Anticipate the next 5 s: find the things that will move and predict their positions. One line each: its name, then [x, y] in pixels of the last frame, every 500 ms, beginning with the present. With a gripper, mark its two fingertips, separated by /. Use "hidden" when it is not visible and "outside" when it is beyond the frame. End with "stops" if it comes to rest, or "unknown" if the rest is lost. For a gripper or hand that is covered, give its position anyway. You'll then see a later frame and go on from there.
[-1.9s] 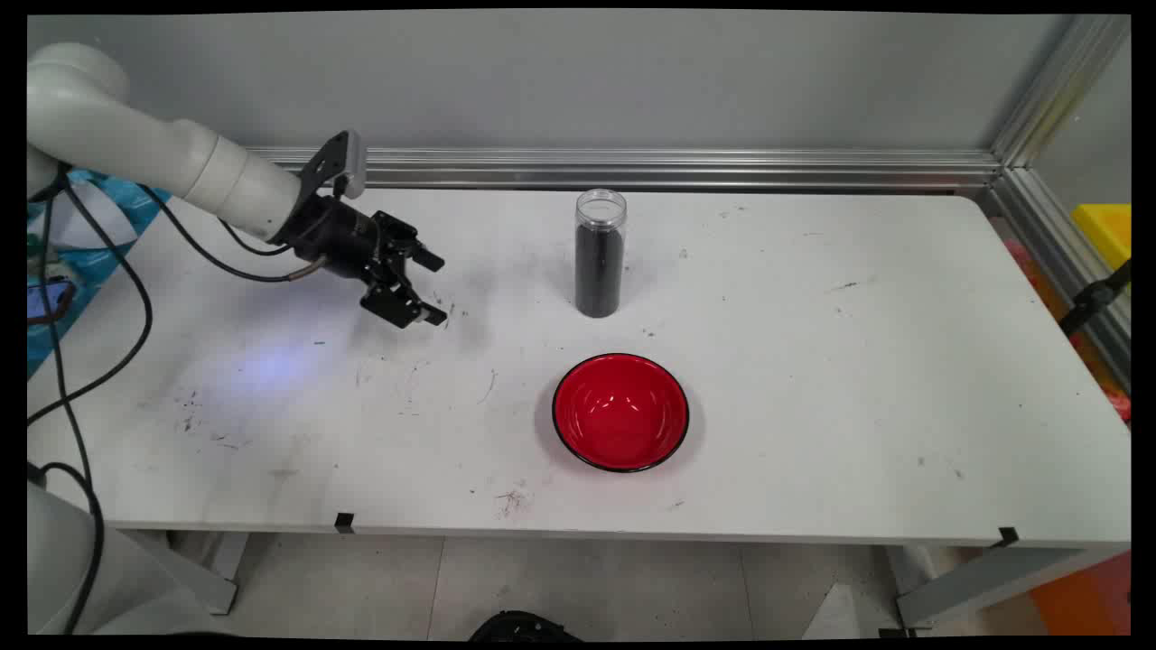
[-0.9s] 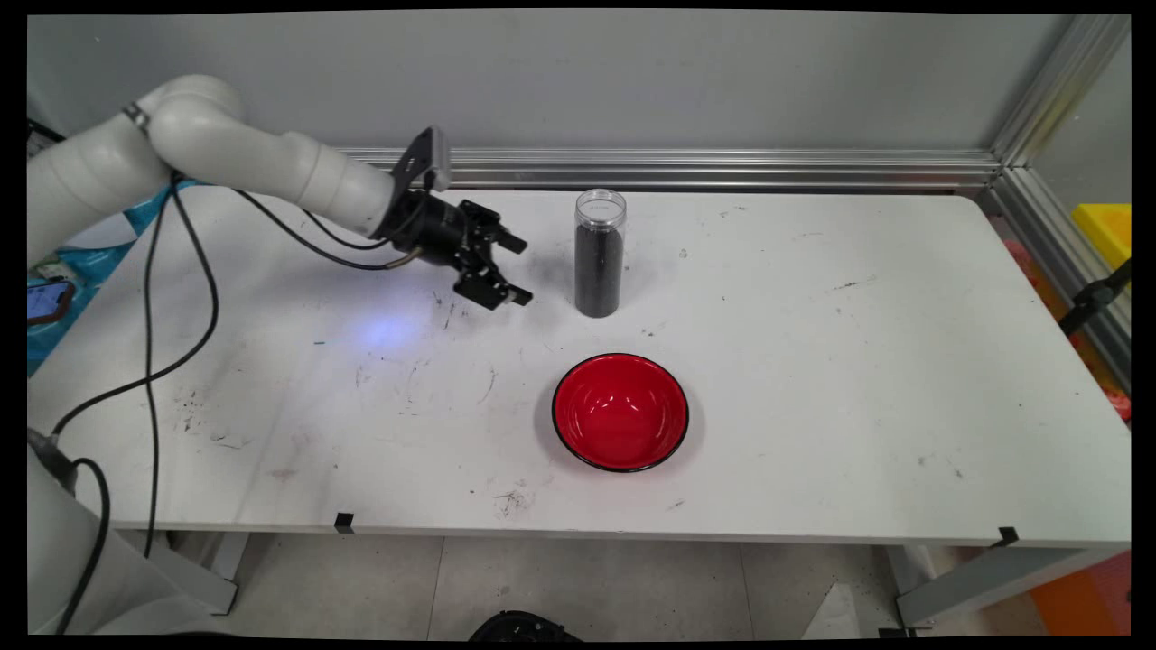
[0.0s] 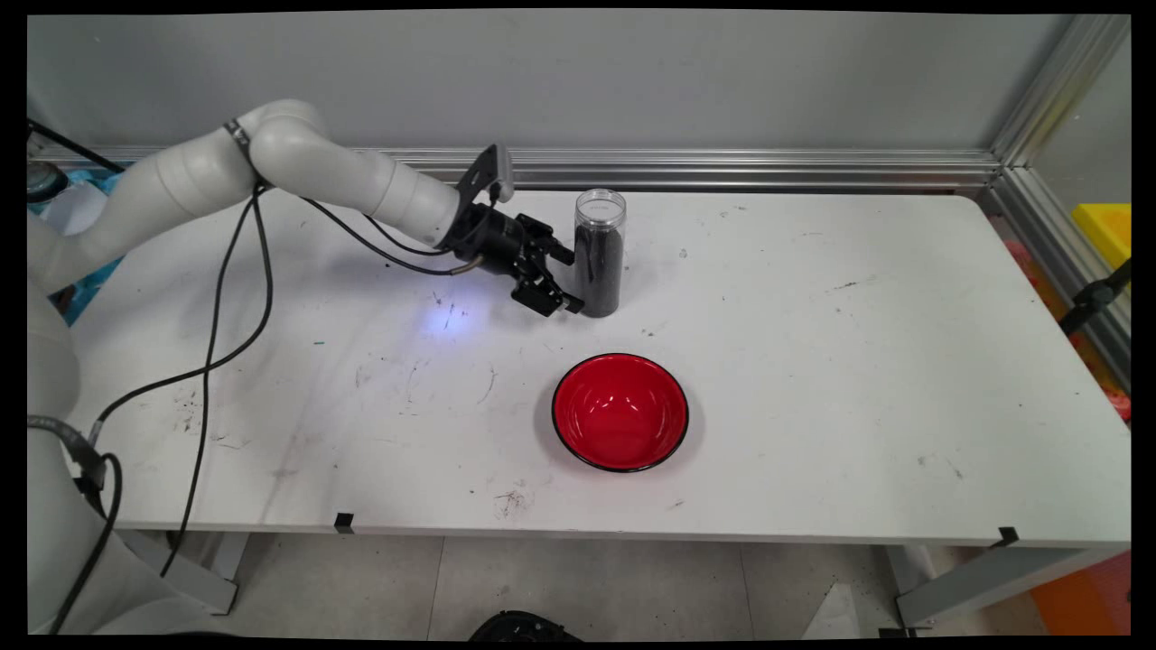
clear jar of dark granules: [600, 255] [600, 255] [601, 255] [601, 253] [600, 237] [607, 215] [614, 201] [614, 207] [615, 216] [617, 227] [618, 246]
black two-finger gripper: [582, 307]/[574, 258] [595, 305]/[589, 258] [601, 302]/[596, 262] [601, 301]/[596, 263] [600, 288]/[595, 248] [606, 268]/[601, 226] [612, 257]/[609, 213] [610, 260]/[609, 209] [610, 265]/[613, 210] [613, 271]/[620, 215] [612, 283]/[629, 225]

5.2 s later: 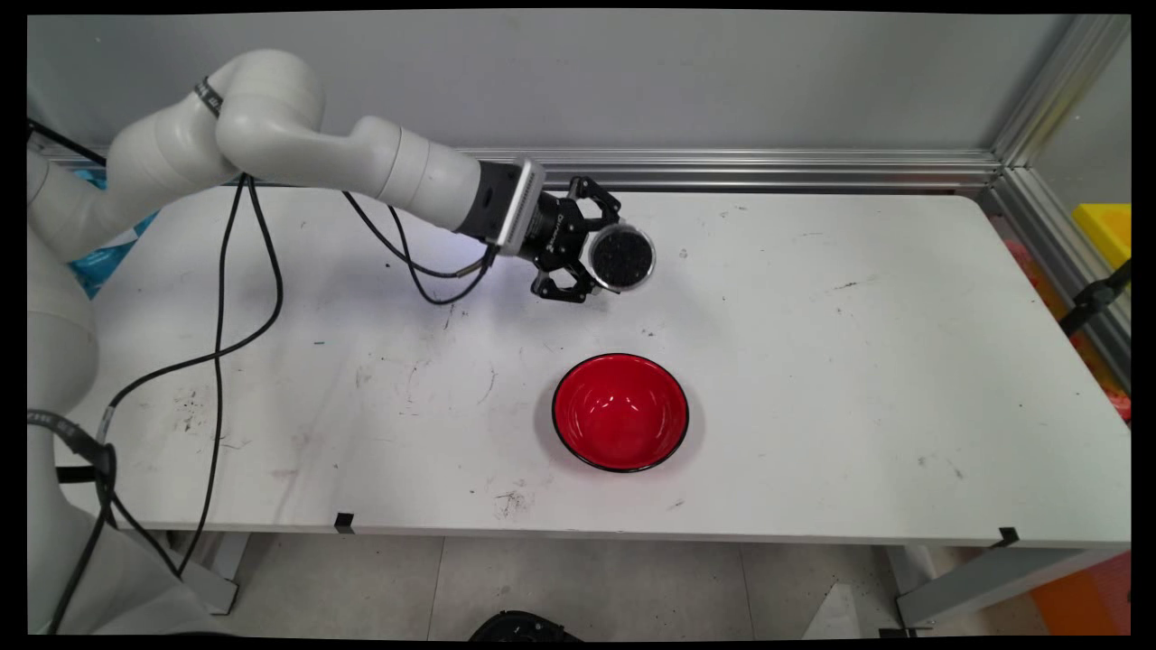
clear jar of dark granules: [618, 256] [624, 280] [629, 292] [631, 303] [638, 296] [647, 287] [653, 287] [658, 290] [664, 292] [668, 295] [671, 299]
black two-finger gripper: [610, 289]/[634, 231] [612, 302]/[648, 251] [616, 307]/[654, 256] [620, 309]/[658, 263] [627, 292]/[667, 255] [639, 277]/[680, 241] [648, 272]/[687, 240] [656, 269]/[693, 242] [664, 266]/[698, 244] [671, 264]/[703, 247] [677, 263]/[707, 250]

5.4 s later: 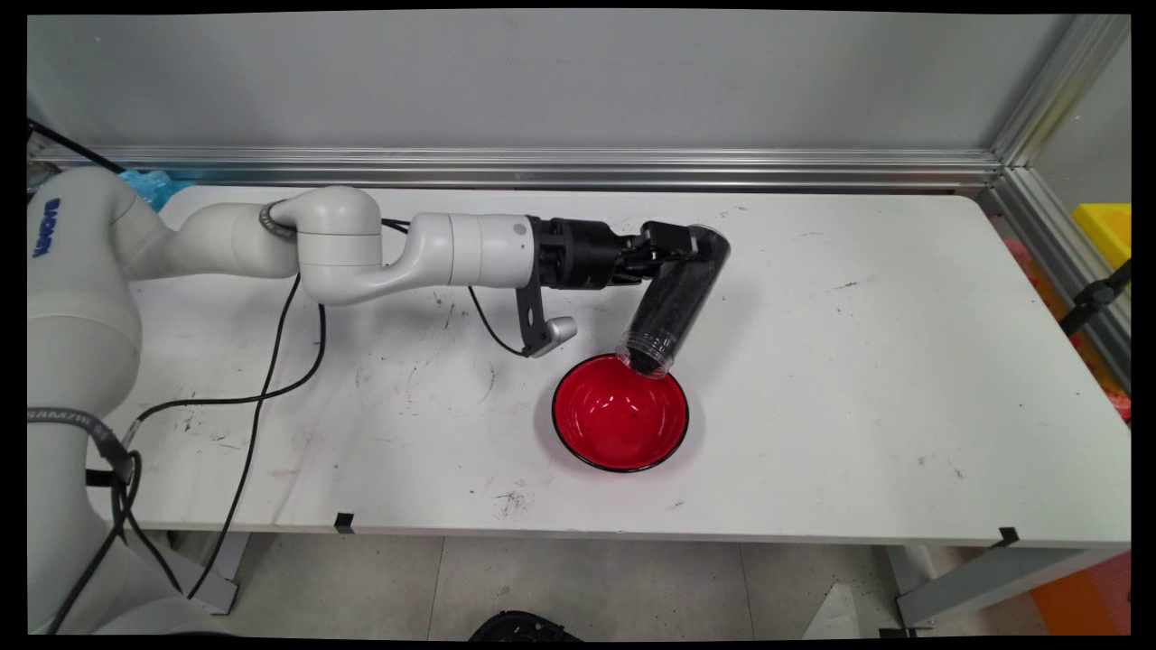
clear jar of dark granules: [674, 302] [672, 313] [672, 318] [671, 317] [670, 316] [668, 314] [667, 316] [667, 318] [665, 318] [656, 316] [651, 303]
black two-finger gripper: [683, 262]/[710, 253] [687, 269]/[712, 264] [688, 273]/[712, 271] [687, 271]/[710, 269] [687, 269]/[708, 268] [684, 267]/[706, 265] [683, 269]/[705, 267] [683, 271]/[704, 269] [677, 274]/[701, 269] [659, 286]/[689, 266] [644, 290]/[679, 255]

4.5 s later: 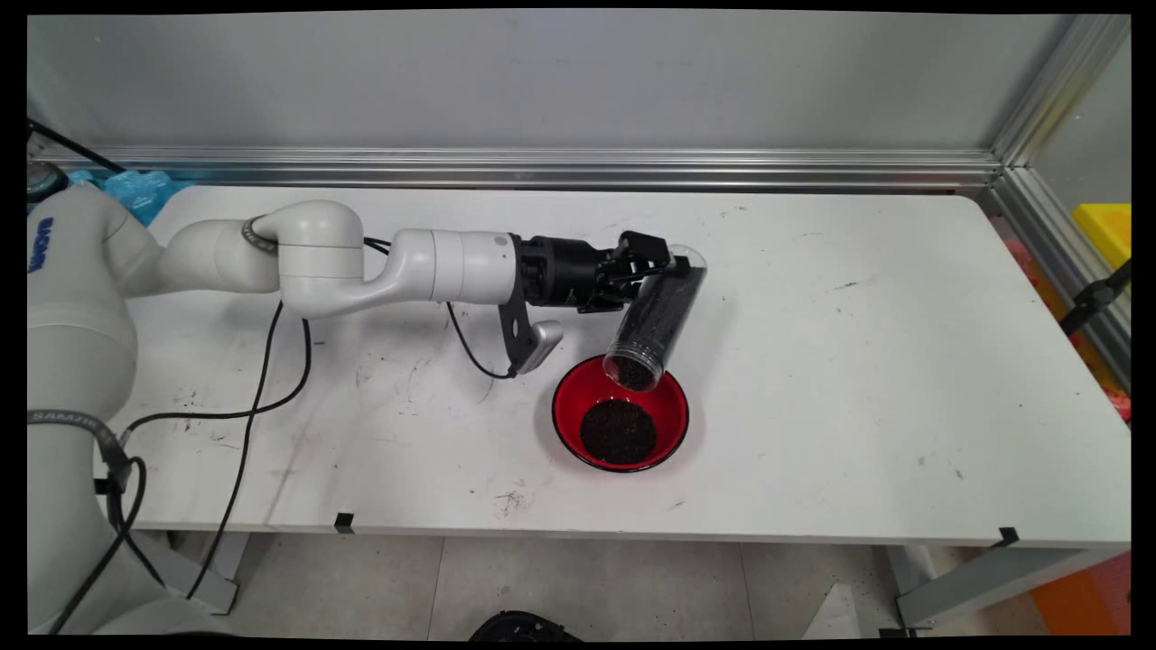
clear jar of dark granules: [656, 316] [650, 302] [639, 286] [624, 272] [625, 253] [635, 239] [639, 233] [636, 236] [639, 241] [638, 247] [636, 258]
black two-finger gripper: [657, 287]/[688, 265] [643, 290]/[679, 255] [627, 287]/[664, 240] [612, 287]/[645, 236] [617, 284]/[638, 229] [627, 282]/[635, 229] [633, 286]/[632, 242] [632, 290]/[629, 249] [640, 294]/[635, 254] [641, 299]/[634, 260] [640, 308]/[632, 269]

